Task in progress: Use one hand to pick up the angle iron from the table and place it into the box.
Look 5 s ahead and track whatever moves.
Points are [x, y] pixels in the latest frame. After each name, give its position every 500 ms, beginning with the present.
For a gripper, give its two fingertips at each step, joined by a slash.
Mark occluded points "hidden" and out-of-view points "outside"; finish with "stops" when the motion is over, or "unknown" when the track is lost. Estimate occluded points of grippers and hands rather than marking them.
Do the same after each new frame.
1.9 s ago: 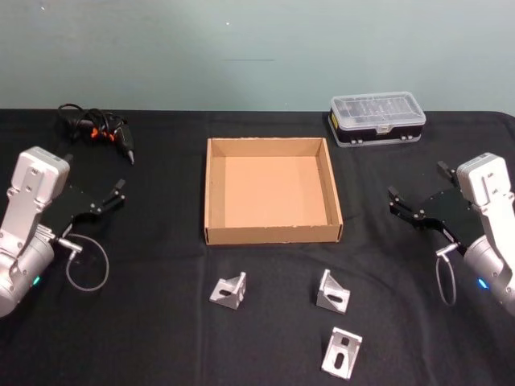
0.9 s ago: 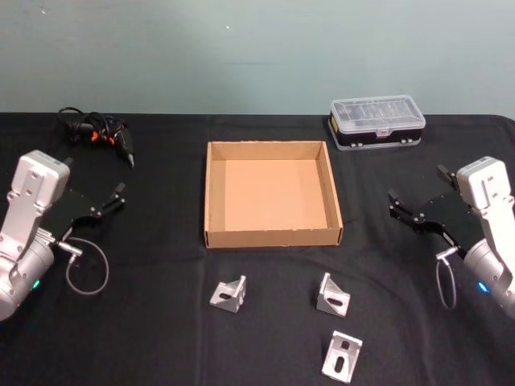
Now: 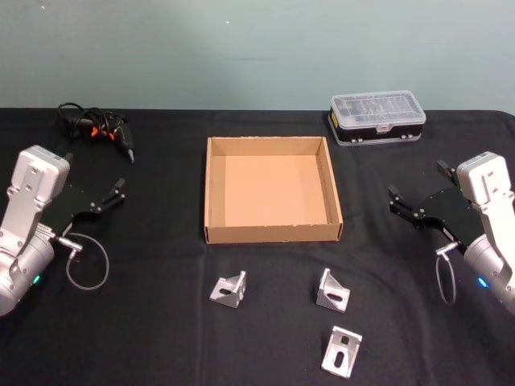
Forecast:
silver angle bracket: [342, 354] [342, 354] [342, 354] [342, 354] [342, 354] [342, 354] [342, 354] [342, 354] [342, 354] [341, 354] [334, 312]
robot's right gripper: [393, 192]/[439, 167] [395, 190]/[440, 164] [383, 197]/[424, 162] [362, 252]/[388, 208] [357, 302]/[374, 253] [346, 345]/[359, 293] [342, 364]/[355, 312] [339, 367]/[353, 317] [340, 359]/[351, 321] [343, 347]/[348, 332] [347, 343]/[349, 339]

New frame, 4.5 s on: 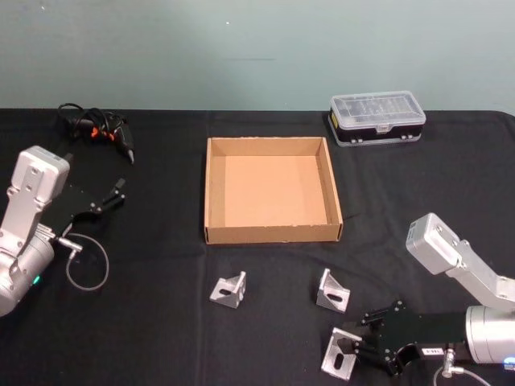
silver angle bracket: [341, 354] [334, 312] [328, 270] [321, 236] [314, 213] [308, 194] [306, 204] stops
robot's right gripper: [343, 347]/[348, 332] [347, 343]/[349, 339] [342, 281]/[344, 277] [327, 199]/[329, 196] [322, 184]/[325, 181] [316, 183]/[319, 180] [311, 188]/[317, 181] [306, 188]/[326, 165] [316, 194]/[345, 157] [332, 239]/[358, 195] [334, 296]/[356, 250]

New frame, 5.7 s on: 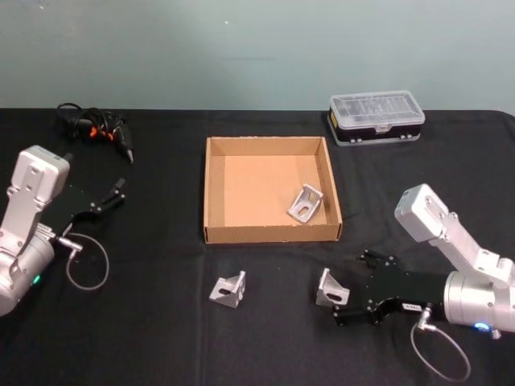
silver angle bracket: [332, 294] [332, 294] [332, 294] [332, 294] [332, 294] [326, 244] [294, 194] [280, 189] [272, 191] [271, 201] [270, 211]
robot's right gripper: [326, 308]/[348, 264] [319, 307]/[340, 264] [312, 305]/[333, 262] [312, 298]/[326, 270] [315, 293]/[324, 274] [307, 245]/[318, 226] [273, 195]/[286, 177] [256, 186]/[269, 170] [254, 192]/[266, 176] [256, 199]/[268, 184] [254, 205]/[275, 178]

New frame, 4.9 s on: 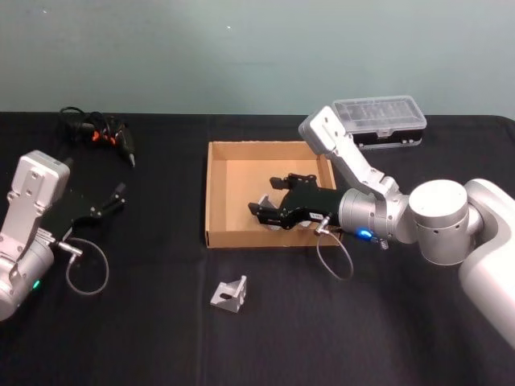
robot's right gripper: [254, 204]/[273, 181] [259, 193]/[288, 161] [273, 199]/[304, 164] [277, 235]/[306, 194] [270, 279]/[294, 234] [254, 305]/[276, 259] [242, 317]/[263, 270] [231, 312]/[252, 266] [224, 310]/[245, 265] [222, 308]/[239, 272] [227, 300]/[237, 279]

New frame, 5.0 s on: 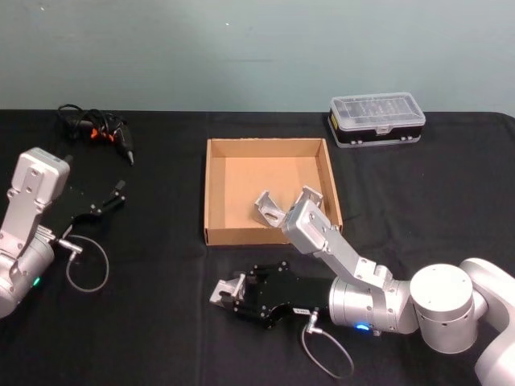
silver angle bracket: [229, 292] [233, 268] [264, 205] [277, 182] [288, 164] [292, 165] [290, 170] [287, 174] [287, 183] [288, 188] [288, 190]
robot's right gripper: [227, 300]/[237, 279] [231, 277]/[241, 256] [261, 213]/[275, 194] [280, 172]/[295, 156] [284, 168]/[299, 154] [286, 169]/[301, 156] [284, 174]/[298, 162] [281, 179]/[295, 167] [278, 184]/[295, 168] [274, 178]/[305, 150] [283, 167]/[317, 134]

